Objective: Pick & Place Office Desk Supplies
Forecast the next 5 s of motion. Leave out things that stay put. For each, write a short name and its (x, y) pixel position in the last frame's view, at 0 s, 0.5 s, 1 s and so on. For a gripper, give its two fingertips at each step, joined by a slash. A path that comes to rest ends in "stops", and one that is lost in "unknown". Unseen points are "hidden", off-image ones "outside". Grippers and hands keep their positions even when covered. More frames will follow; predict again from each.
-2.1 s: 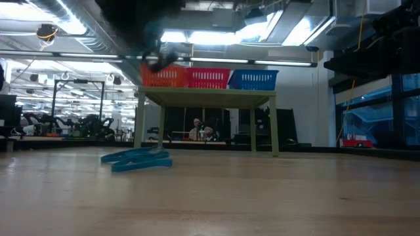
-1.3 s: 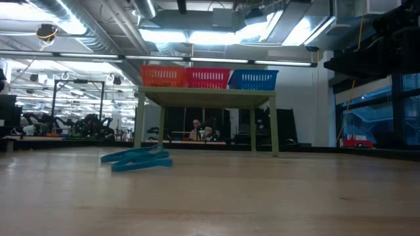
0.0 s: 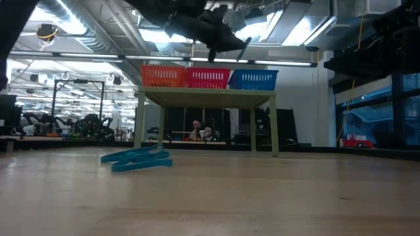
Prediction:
blue rubber band: (243, 49) (244, 60) hidden hidden hidden hidden hidden hidden hidden hidden hidden
robot's left gripper: (246, 45)/(246, 45) (249, 56)/(249, 55) (248, 58)/(251, 52) (251, 47)/(253, 36) (197, 11)/outside (203, 7)/outside outside outside outside outside (162, 13)/outside

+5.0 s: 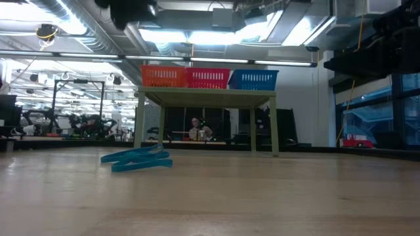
blue rubber band: (141, 165) (141, 165) (141, 165) (141, 165) (141, 165) (141, 165) (142, 165) (187, 101) (233, 36) hidden hidden
robot's left gripper: (161, 18)/(159, 4) (162, 82)/(156, 69) (154, 105)/(137, 91) (164, 161)/(154, 155) (190, 116)/(189, 104) (166, 163)/(167, 158) (167, 177)/(170, 174) (198, 160)/(198, 160) (269, 47)/(269, 47) outside outside

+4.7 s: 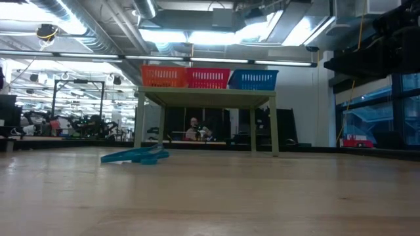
blue rubber band: hidden hidden (235, 33) (248, 47) (247, 64) hidden hidden hidden hidden hidden hidden
robot's left gripper: outside outside (232, 26)/(232, 26) (252, 35)/(252, 35) (247, 61)/(247, 60) (249, 62)/(252, 52) outside outside outside outside outside

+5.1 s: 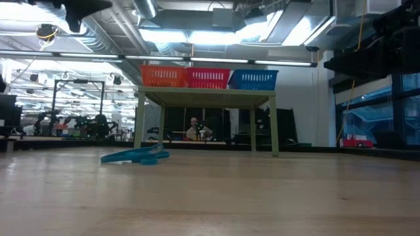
blue rubber band: (129, 155) (129, 155) (129, 155) (129, 155) (129, 155) (129, 155) (126, 156) (122, 157) (119, 158) (131, 55) hidden
robot's left gripper: (118, 7)/outside (114, 50)/(113, 35) (106, 77)/(101, 61) (118, 86)/(115, 71) (109, 109)/(107, 95) (111, 129)/(109, 114) (110, 157)/(112, 145) (120, 168)/(124, 160) (104, 168)/(104, 168) (127, 73)/(127, 72) outside

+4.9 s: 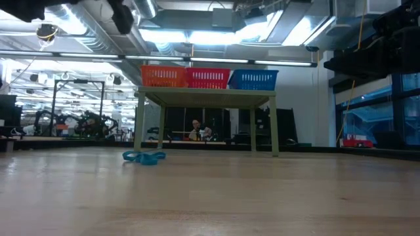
blue rubber band: hidden hidden hidden (244, 43) (252, 62) hidden hidden hidden hidden hidden hidden
robot's left gripper: outside outside (211, 16)/(211, 16) (243, 39)/(243, 38) (250, 64)/(251, 63) (250, 58)/(251, 48) outside outside outside outside outside

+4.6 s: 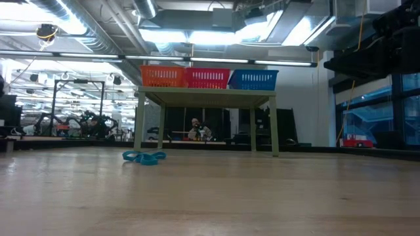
robot's left gripper: outside outside outside outside outside (99, 17)/(95, 7) (100, 69)/(96, 60) (98, 85)/(92, 76) (106, 97)/(97, 85) (118, 126)/(106, 119) (126, 150)/(113, 144)

